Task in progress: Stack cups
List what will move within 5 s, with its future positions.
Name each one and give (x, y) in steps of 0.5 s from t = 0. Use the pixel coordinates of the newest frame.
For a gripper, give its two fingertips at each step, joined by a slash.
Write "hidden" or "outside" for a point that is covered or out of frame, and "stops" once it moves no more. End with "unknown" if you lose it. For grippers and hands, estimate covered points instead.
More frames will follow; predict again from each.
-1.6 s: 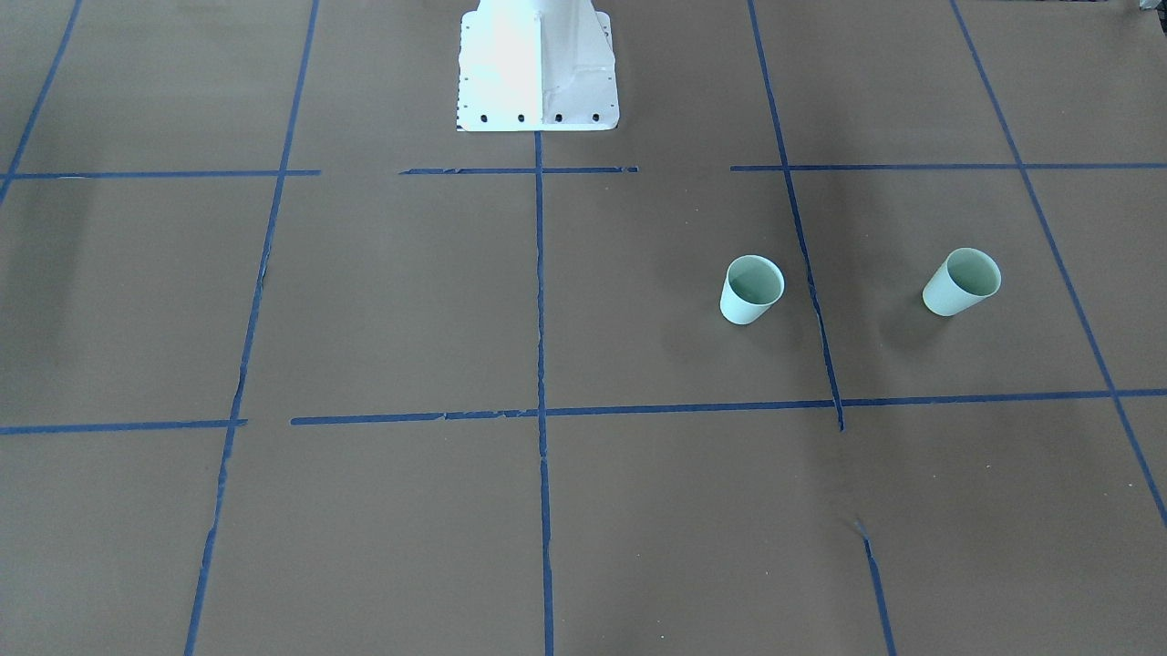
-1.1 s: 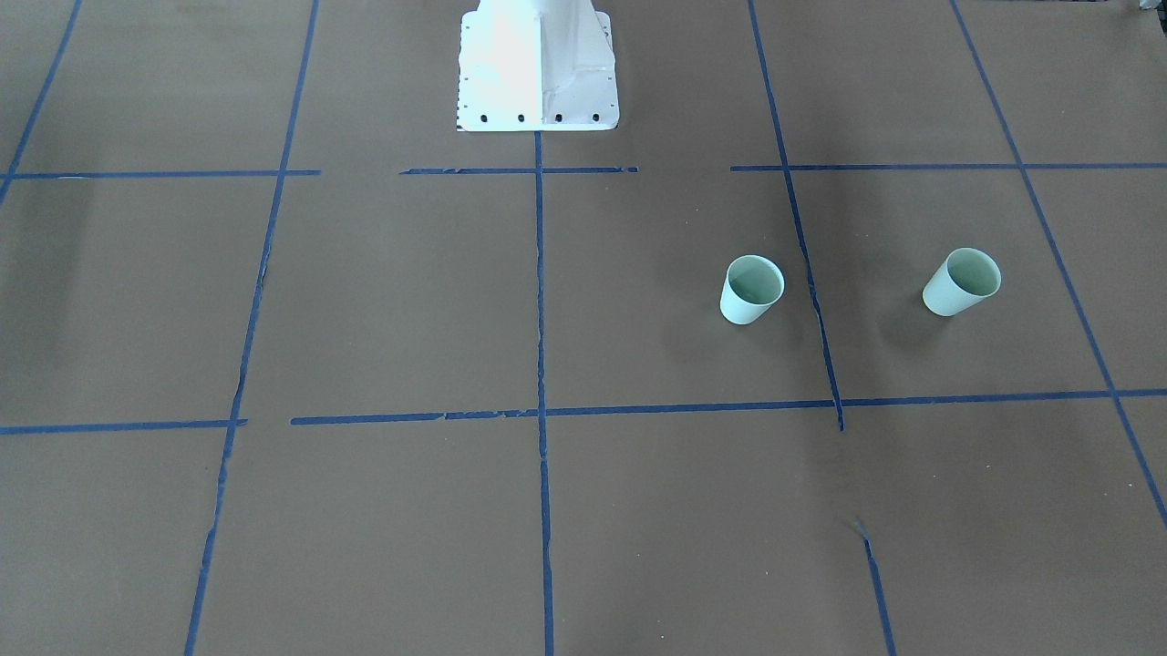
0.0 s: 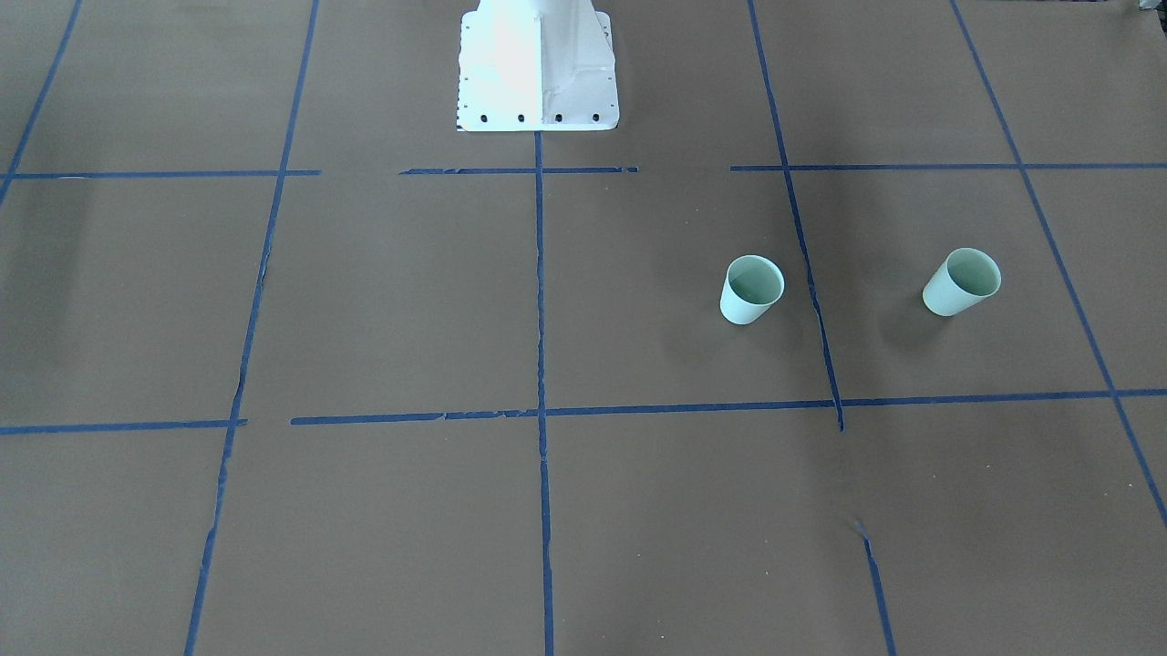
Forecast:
mint green cup: (961, 282) (961, 282) (961, 282) (961, 282) (961, 282) (961, 282) (961, 282) (961, 282) (959, 280) (941, 278) (875, 273)
robot's left gripper: outside outside outside outside (1131, 244)/(1071, 244) (1055, 252)/(999, 254) (1040, 259)/(986, 262) (1033, 267)/(982, 270) (1008, 275)/(969, 276) (975, 270)/(974, 270) (940, 242)/(939, 242)

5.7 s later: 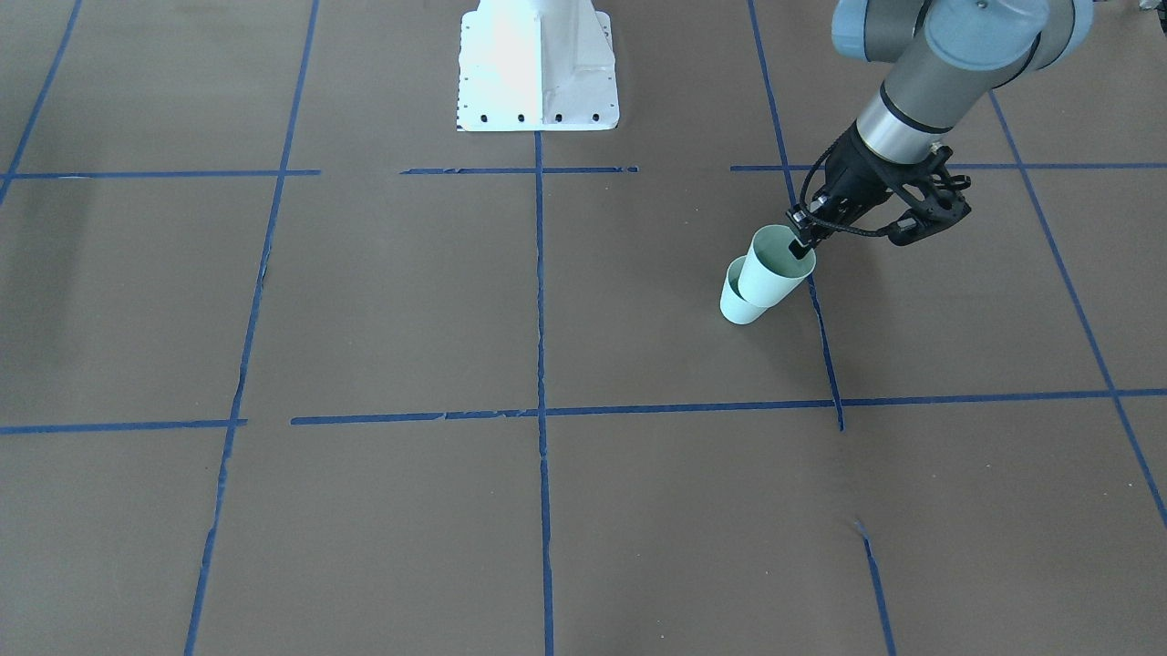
mint green cup: (775, 266) (772, 264) (769, 262) (765, 265) (761, 273) (756, 281) stops
robot's left gripper: (797, 252)/(795, 253) (788, 250)/(786, 251) (790, 247)/(788, 248) (787, 246)/(786, 246) (803, 241)/(776, 252) (955, 262)/(902, 267) (1156, 252)/(1093, 246) outside outside outside outside

